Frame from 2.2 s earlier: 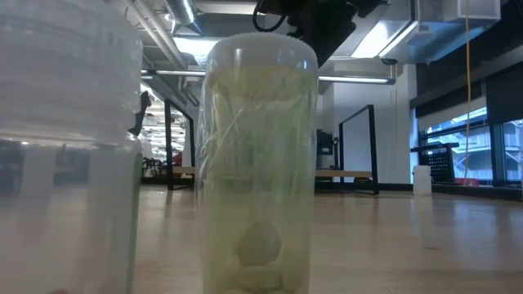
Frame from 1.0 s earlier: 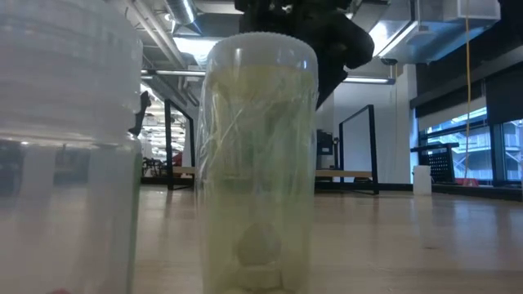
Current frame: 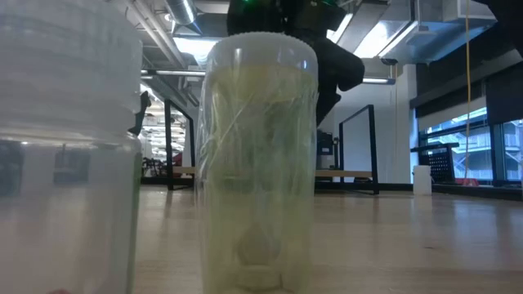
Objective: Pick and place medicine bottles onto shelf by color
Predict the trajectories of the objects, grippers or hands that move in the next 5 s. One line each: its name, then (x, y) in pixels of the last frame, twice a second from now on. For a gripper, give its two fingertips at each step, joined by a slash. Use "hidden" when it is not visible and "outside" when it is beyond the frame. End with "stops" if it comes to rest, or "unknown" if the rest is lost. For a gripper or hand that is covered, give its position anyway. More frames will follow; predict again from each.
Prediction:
robot's right gripper: (290, 154)/(269, 159) (286, 154)/(266, 158) (283, 154)/(264, 158) (285, 157)/(266, 159) (291, 184)/(271, 180) (287, 184)/(270, 180) (283, 182)/(276, 181) (258, 128)/(255, 131) (241, 82)/(244, 87) (276, 111)/(280, 114) (282, 124)/(285, 125)

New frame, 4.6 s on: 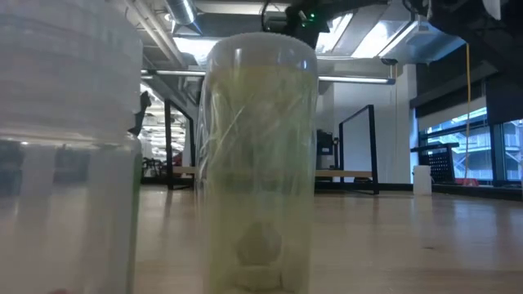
small pale yellow medicine bottle: hidden hidden hidden hidden (313, 147) (311, 142) hidden (311, 109) (311, 117) (315, 139) (318, 151)
robot's left gripper: outside (168, 1)/outside stops
robot's right gripper: (281, 114)/(285, 116) (281, 127)/(284, 128) (294, 145)/(297, 146) (308, 148)/(311, 148) (311, 147)/(314, 147) (310, 138)/(311, 139) (302, 103)/(304, 106) (308, 108)/(311, 109) (305, 124)/(307, 124) (316, 142)/(316, 141) (323, 155)/(321, 154)

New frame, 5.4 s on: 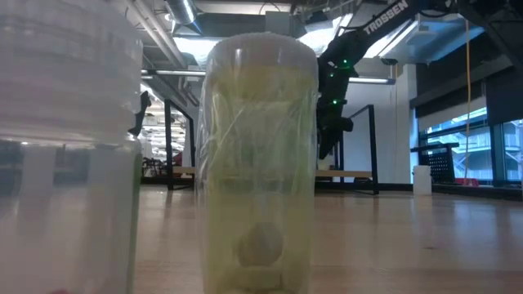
robot's right gripper: (320, 159)/(318, 158) (320, 159)/(318, 158) (320, 159)/(318, 158) (320, 159)/(318, 158) (320, 159)/(318, 158) (319, 159)/(316, 157) (319, 159)/(316, 157) (317, 152)/(314, 150) (319, 145)/(316, 144) (320, 139)/(319, 139) (316, 73)/(316, 77)

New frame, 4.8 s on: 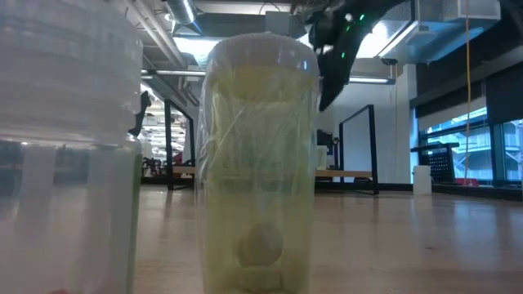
robot's left gripper: (166, 4)/outside (161, 7)/outside (142, 12)/outside (140, 9)/outside (133, 6)/outside (74, 35)/(93, 22) (48, 77)/(68, 71) (40, 108)/(60, 110) (34, 134)/(58, 139) (43, 134)/(69, 139) (28, 137)/(58, 144)
robot's right gripper: (320, 107)/(320, 108) (314, 40)/(312, 47) (310, 18)/(306, 27) (308, 15)/(304, 25) (308, 16)/(305, 25) (310, 7)/(304, 18) outside/(308, 0) outside/(311, 3) stops

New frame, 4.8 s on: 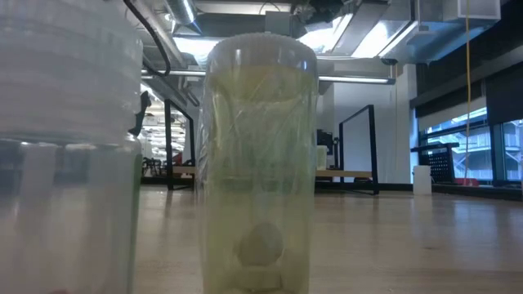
robot's left gripper: (35, 133)/(64, 138) (25, 144)/(55, 154) (28, 152)/(58, 162) (33, 154)/(60, 163) (47, 156)/(74, 164) (51, 172)/(81, 178) (53, 172)/(76, 177) (56, 170)/(69, 173) (71, 128)/(81, 129) (111, 97)/(118, 95) (175, 61)/(179, 58)
robot's right gripper: outside/(311, 3) outside/(310, 3) outside/(309, 3) outside/(310, 3) outside/(310, 3) outside/(309, 3) outside/(309, 3) outside/(309, 3) outside/(309, 10) outside/(310, 13) (327, 0)/(322, 11)

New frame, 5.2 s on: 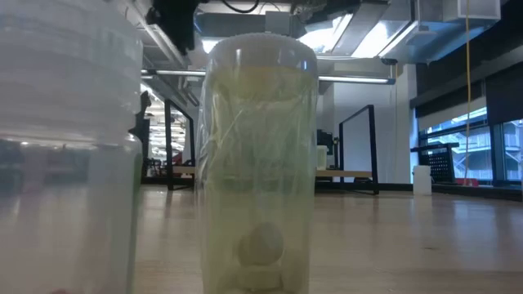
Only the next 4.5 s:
small white medicine bottle: (196, 54) (217, 59) hidden hidden hidden hidden hidden hidden hidden hidden
robot's left gripper: (188, 56)/(193, 53) (219, 68)/(222, 67) (235, 103)/(237, 103) (239, 124)/(243, 125) (241, 126)/(244, 126) (242, 126)/(246, 126) (244, 131)/(247, 132) (240, 143)/(240, 144) (239, 144)/(239, 145) (236, 149)/(236, 151)
robot's right gripper: (327, 4)/(323, 14) (327, 5)/(323, 15) (327, 5)/(323, 15) (325, 14)/(323, 21) (325, 21)/(325, 26) stops

